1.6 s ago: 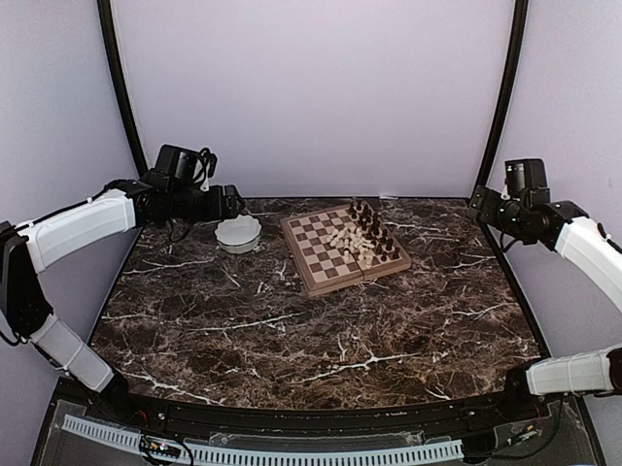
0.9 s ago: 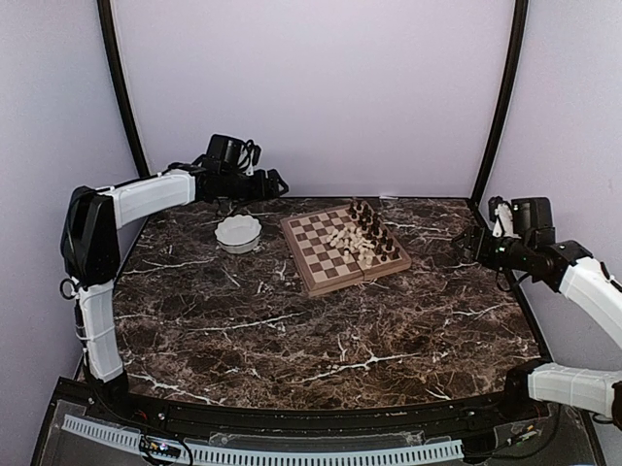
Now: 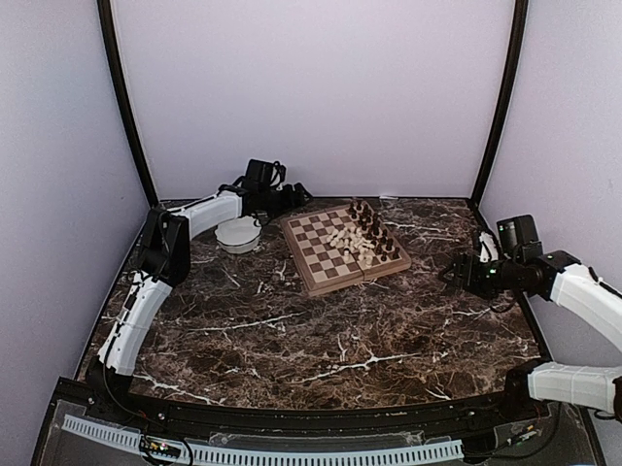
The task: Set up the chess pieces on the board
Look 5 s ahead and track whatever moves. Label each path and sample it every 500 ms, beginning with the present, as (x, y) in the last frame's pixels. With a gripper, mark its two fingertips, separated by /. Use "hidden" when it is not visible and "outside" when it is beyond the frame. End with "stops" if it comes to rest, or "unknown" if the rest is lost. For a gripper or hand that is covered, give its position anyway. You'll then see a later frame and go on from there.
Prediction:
wooden chessboard: (345, 247) (352, 252) (359, 257) (372, 265) (386, 274) (386, 274) (386, 274) (384, 274) (377, 278) (362, 290) (343, 302)
white chess knight: (369, 259) (384, 261) (398, 263) (420, 265) (437, 269) (437, 269) (437, 269) (436, 270) (428, 277) (414, 289) (399, 297)
white chess pawn: (347, 255) (360, 259) (373, 263) (396, 269) (417, 277) (417, 277) (417, 277) (415, 277) (405, 284) (388, 295) (374, 307)
white chess rook: (361, 255) (373, 258) (386, 261) (406, 265) (423, 270) (423, 270) (423, 270) (421, 271) (414, 277) (399, 289) (384, 298)
tall white chess piece: (346, 232) (355, 237) (364, 241) (381, 247) (395, 256) (395, 256) (395, 256) (393, 257) (386, 261) (370, 271) (351, 283)
robot's left gripper: (290, 208)/(312, 199) (292, 214)/(313, 206) (298, 224)/(317, 215) (316, 249)/(335, 243) (322, 270)/(341, 265) (315, 264)/(332, 259) (310, 278)/(328, 273) (304, 293)/(323, 288) (295, 297)/(315, 294) (268, 276)/(288, 271) (266, 283)/(286, 278)
robot's right gripper: (439, 276)/(460, 284) (432, 275)/(452, 284) (425, 270)/(445, 278) (431, 263)/(451, 272) (446, 225)/(462, 236) (452, 233)/(457, 239) (442, 232)/(446, 236) (435, 236)/(438, 240) (417, 238)/(419, 241) (386, 245)/(389, 248) (356, 254)/(358, 257)

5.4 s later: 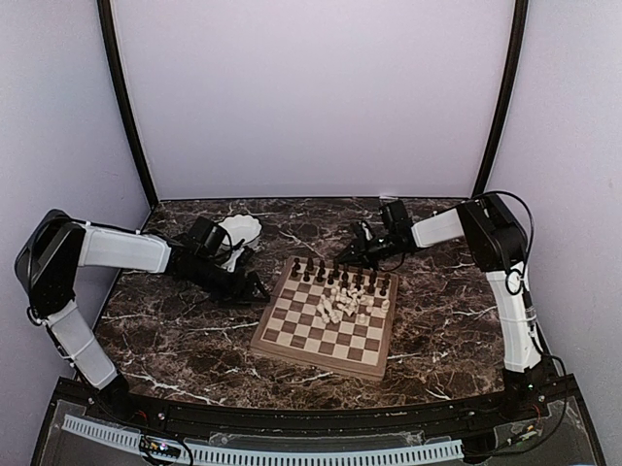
robot's left gripper: (249, 305)/(269, 300) (250, 307)/(269, 302) (248, 308)/(266, 304) (260, 327)/(274, 325) (266, 337)/(281, 336) (262, 313)/(279, 314) (266, 288)/(284, 288) (266, 288)/(284, 288) (264, 292)/(283, 292) stops
robot's right gripper: (336, 262)/(337, 265) (354, 234)/(360, 242) (406, 262)/(414, 268) (403, 301)/(407, 304) (395, 288)/(399, 290) (404, 274)/(414, 277) (384, 274)/(397, 273) (377, 293)/(391, 288) (384, 294)/(394, 290) (386, 295)/(390, 293) (369, 305)/(374, 302)

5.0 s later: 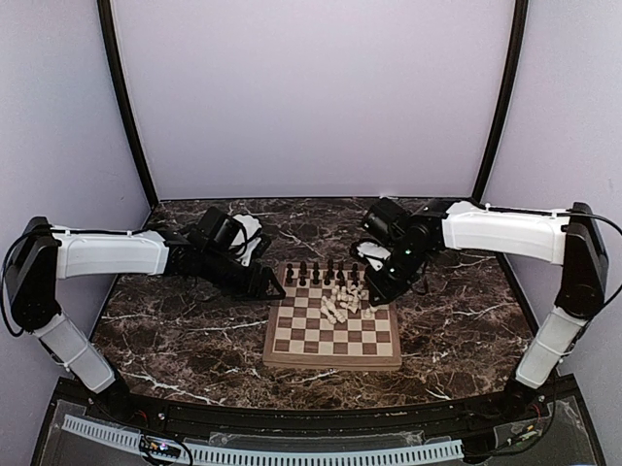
white chess knight: (374, 305) (363, 342) (368, 345) stops
white chess pawn: (368, 313) hidden hidden hidden hidden hidden hidden hidden (368, 313) (368, 313) (380, 295)
robot's right gripper: (372, 303)/(376, 300) (360, 340)/(364, 336) (365, 342)/(369, 338) (368, 345)/(372, 341) (367, 345)/(371, 341) (365, 346)/(372, 339) (358, 313)/(366, 306) (370, 301)/(377, 296) (364, 312)/(373, 306) (366, 309)/(368, 307) (377, 290)/(380, 288)

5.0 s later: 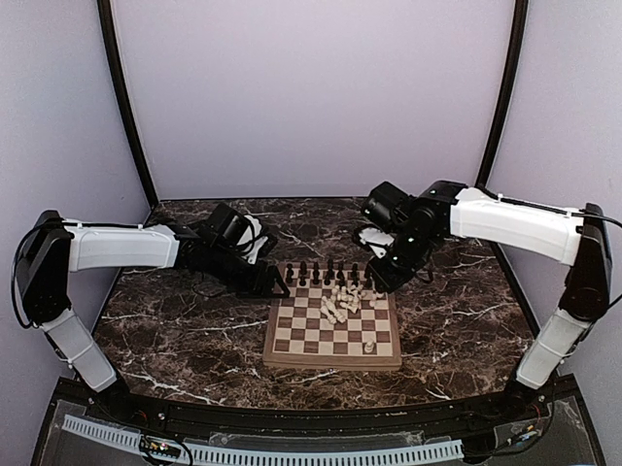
white chess pawn: (381, 293) (397, 315) (386, 328) (383, 333) stops
robot's left gripper: (270, 296)/(289, 295) (272, 294)/(290, 293) (271, 294)/(290, 293) (271, 294)/(290, 293) (272, 295)/(290, 294) (273, 291)/(292, 290) (275, 281)/(293, 280) stops
robot's right gripper: (380, 289)/(382, 287) (397, 314)/(400, 312) (384, 326)/(386, 325) (382, 330)/(384, 328) (377, 335)/(386, 328) (370, 285)/(379, 280) (369, 296)/(378, 291) (369, 297)/(378, 292) (370, 294)/(373, 292) (370, 297)/(377, 293) (375, 297)/(378, 296)

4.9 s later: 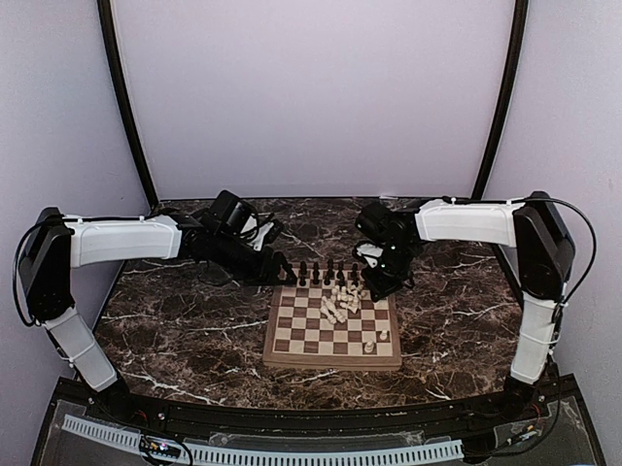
robot's right gripper: (374, 299)/(378, 297) (379, 284)/(382, 282) (387, 338)/(390, 336) (383, 339)/(386, 337) (383, 344)/(386, 342) (381, 346)/(385, 343) (381, 349)/(386, 345) (381, 350)/(387, 344) (383, 354)/(390, 347) (384, 352)/(391, 345) (377, 338)/(386, 330)

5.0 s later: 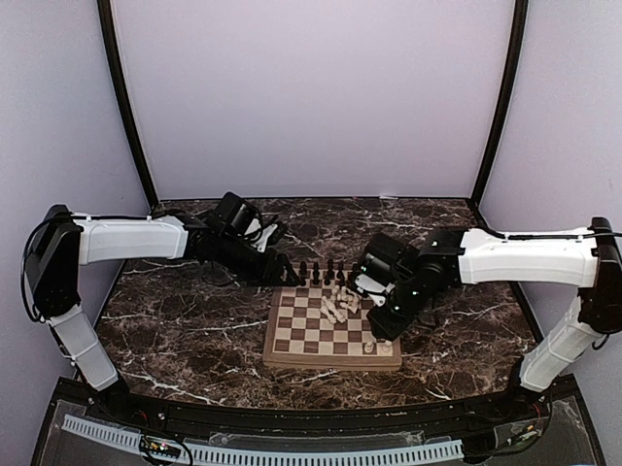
tall white chess piece: (334, 294) (334, 294) (334, 294) (334, 294) (334, 294) (334, 294) (334, 294) (331, 295) (317, 297) (289, 318) (298, 303)
robot's left gripper: (281, 283)/(299, 283) (303, 270)/(319, 272) (322, 277)/(340, 284) (322, 284)/(337, 290) (326, 284)/(341, 290) (326, 284)/(341, 289) (328, 289)/(339, 292) (327, 291)/(332, 293) (310, 285)/(315, 287) (274, 314)/(279, 316) (287, 295)/(293, 295)
robot's right gripper: (376, 334)/(385, 325) (373, 292)/(382, 285) (388, 281)/(397, 276) (388, 287)/(398, 283) (389, 290)/(398, 285) (388, 292)/(397, 287) (388, 295)/(398, 290) (387, 294)/(396, 290) (381, 298)/(390, 293) (372, 301)/(382, 297) (328, 275)/(340, 274)

